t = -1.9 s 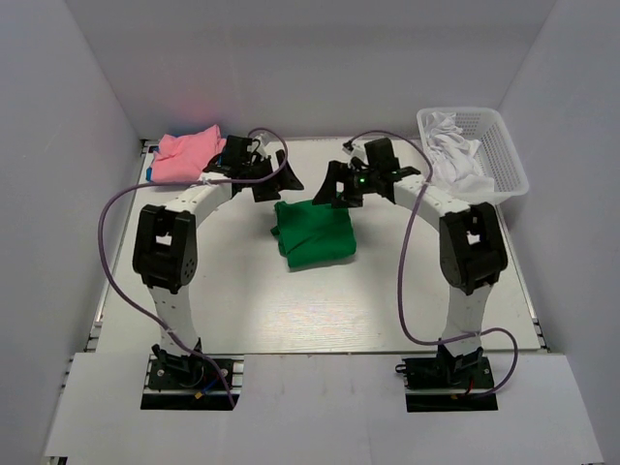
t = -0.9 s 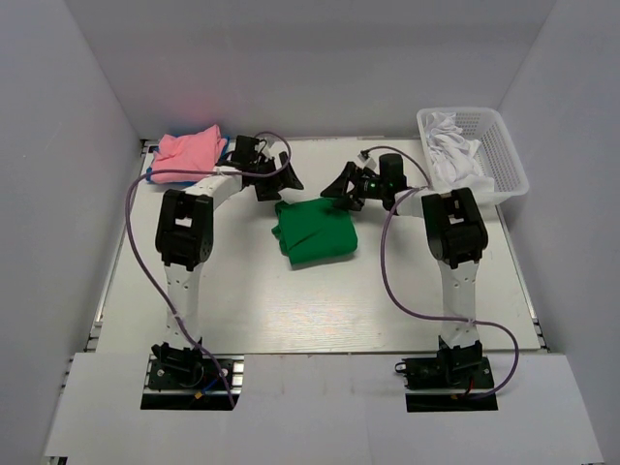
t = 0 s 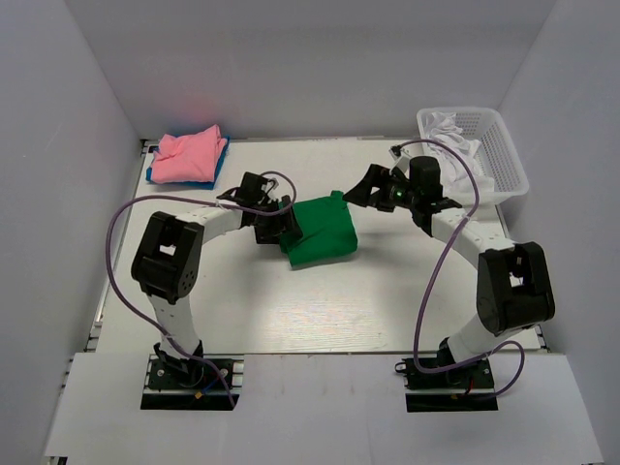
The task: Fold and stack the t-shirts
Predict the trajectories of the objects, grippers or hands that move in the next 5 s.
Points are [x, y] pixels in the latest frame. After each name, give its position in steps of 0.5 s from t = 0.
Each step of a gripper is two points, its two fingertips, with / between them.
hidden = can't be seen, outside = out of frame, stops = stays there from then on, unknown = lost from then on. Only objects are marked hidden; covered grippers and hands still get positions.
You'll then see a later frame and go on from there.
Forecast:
green t-shirt: [318, 231] [325, 222] [298, 196] [252, 169] [235, 159] [213, 153] [195, 148] [188, 148] stops
robot's left gripper: [281, 242]/[302, 234] [304, 233]/[304, 233] [277, 193]/[277, 193] [237, 154]/[238, 154] [228, 152]/[228, 152] [187, 135]/[187, 136] [173, 140]/[173, 140] [155, 140]/[155, 140] [131, 150]/[156, 137] [136, 164]/[158, 147] [142, 149]/[167, 132]
robot's right gripper: [344, 196]/[362, 200] [348, 198]/[367, 202] [362, 204]/[384, 206] [374, 209]/[399, 212] [376, 211]/[401, 214] [375, 204]/[401, 208] [371, 201]/[395, 207] [369, 198]/[392, 205] stops

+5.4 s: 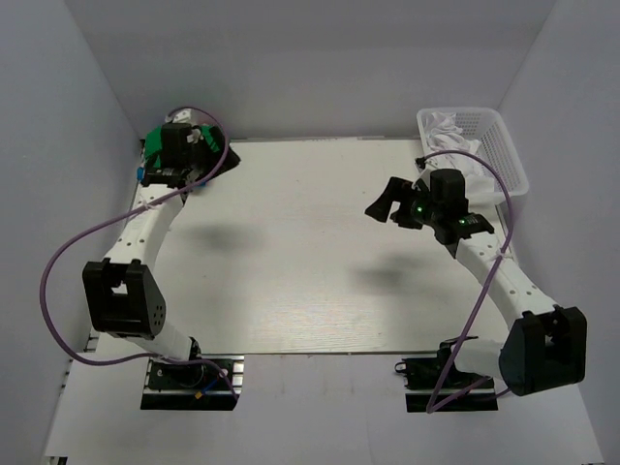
robot's left gripper: [209, 171]/[236, 158] [223, 174]/[253, 166] [209, 146]/[237, 150] [196, 139]/[220, 148] [200, 147]/[222, 157] [198, 142]/[200, 142] [180, 132]/[182, 132] [172, 129]/[173, 129] [176, 140]/[195, 136] [190, 140]/[216, 136] [165, 102]/[193, 93]
robot's right gripper: [367, 210]/[390, 215] [371, 215]/[395, 219] [372, 215]/[396, 220] [371, 215]/[396, 221] [369, 216]/[393, 222] [363, 217]/[386, 223] [357, 219]/[379, 226] [355, 216]/[376, 223] [353, 218]/[374, 225] [352, 218]/[372, 226] [352, 214]/[371, 221]

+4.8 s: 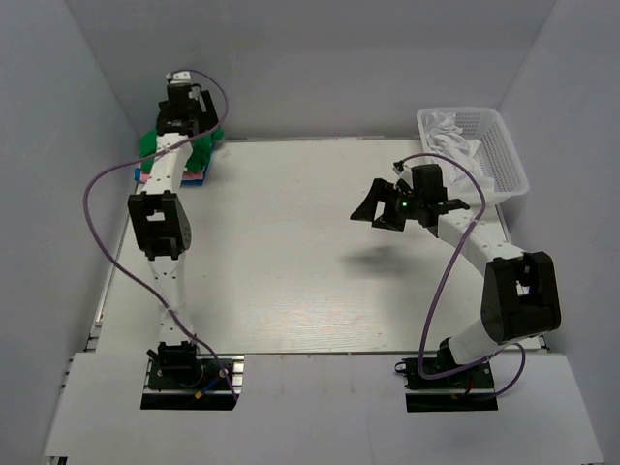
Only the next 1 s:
robot's left gripper: [183, 127]/[210, 120] [153, 128]/[178, 115] [189, 184]/[218, 171]
robot's right gripper: [352, 216]/[371, 223] [353, 213]/[373, 219] [366, 226]/[389, 230]

